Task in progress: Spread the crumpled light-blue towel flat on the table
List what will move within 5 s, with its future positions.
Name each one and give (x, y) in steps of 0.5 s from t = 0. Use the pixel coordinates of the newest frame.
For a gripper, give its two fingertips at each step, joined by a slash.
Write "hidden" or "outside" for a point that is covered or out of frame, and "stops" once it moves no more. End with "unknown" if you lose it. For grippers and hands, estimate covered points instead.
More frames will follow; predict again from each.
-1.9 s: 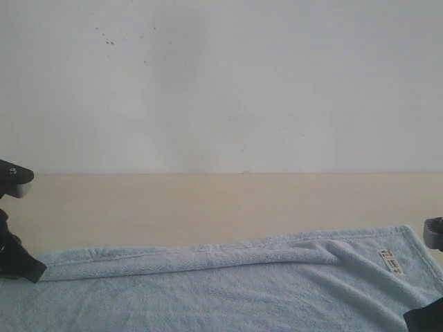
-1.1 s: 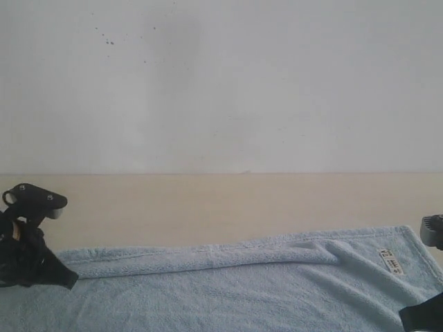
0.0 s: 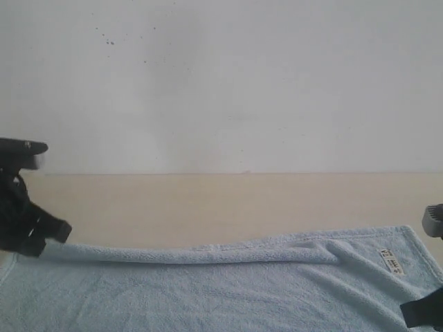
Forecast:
light-blue towel: (228, 286) (227, 286) (227, 286) (222, 287) (217, 289) stops
robot's left gripper: (37, 247)/(40, 248) outside outside outside outside outside outside outside (15, 263)/(18, 264) outside/(2, 280) (4, 296)/(7, 297)
robot's right gripper: (433, 318)/(433, 318) (427, 313)/(427, 313) (423, 314)/(423, 314) (419, 315)/(419, 315) (411, 314)/(411, 314) (408, 266)/(409, 266) (368, 260)/(368, 260) (367, 262)/(367, 262) (367, 266)/(367, 266) (365, 268)/(365, 268) (364, 261)/(365, 261)

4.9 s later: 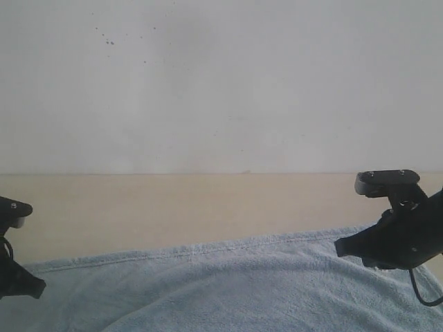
light-blue towel: (216, 289) (216, 289) (216, 284) (219, 282) (220, 282) (221, 281) (225, 280) (228, 280) stops
robot's left gripper: (3, 289)/(5, 290) (17, 304)/(20, 305) (22, 278)/(24, 279) (32, 272)/(34, 272) (93, 245)/(96, 245) (86, 249)/(89, 250) (86, 249)/(89, 250) (91, 243)/(94, 244) (92, 243)/(95, 244) (88, 241)/(91, 242) (19, 190)/(23, 190)
robot's right gripper: (365, 261)/(365, 261) (363, 261)/(364, 261) (364, 257)/(364, 257) (363, 258)/(364, 258) (358, 232)/(358, 232) (379, 250)/(379, 250) (396, 244)/(396, 244) (419, 247)/(419, 247) (417, 224)/(417, 224) outside outside

